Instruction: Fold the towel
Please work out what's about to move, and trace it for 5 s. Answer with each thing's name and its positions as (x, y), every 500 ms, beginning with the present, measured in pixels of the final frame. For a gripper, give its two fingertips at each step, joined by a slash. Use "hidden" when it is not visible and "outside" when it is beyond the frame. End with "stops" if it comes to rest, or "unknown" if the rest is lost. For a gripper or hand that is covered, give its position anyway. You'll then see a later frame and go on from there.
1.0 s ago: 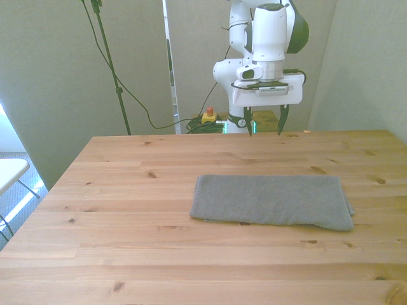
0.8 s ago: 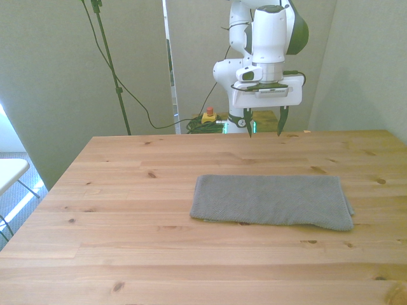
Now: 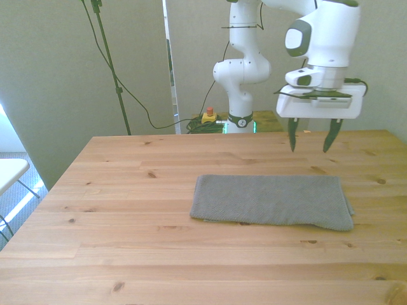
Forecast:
gray towel: (272, 200) (272, 200) (272, 200) (272, 200) (272, 200) (272, 200) (271, 200) (271, 199) (273, 196) (259, 193) (241, 190)
gripper: (293, 149)/(322, 149) (319, 165)/(347, 171) (325, 178)/(350, 187) (322, 179)/(345, 190) (311, 178)/(333, 191) (314, 181)/(331, 191) (317, 185)/(324, 189) (319, 182)/(319, 183) (318, 175)/(318, 175) (295, 152)/(295, 152) (250, 141)/(250, 141)

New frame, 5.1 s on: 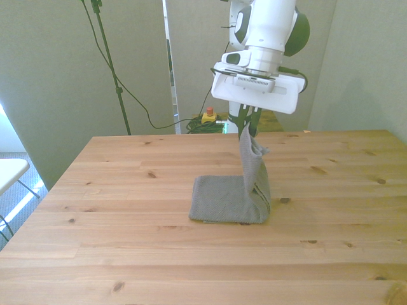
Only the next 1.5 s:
gray towel: (238, 189) (229, 190) (226, 193) (226, 193)
gripper: (242, 142)/(242, 142) (224, 146)/(224, 146) (219, 144)/(230, 147) (246, 133)/(270, 133)

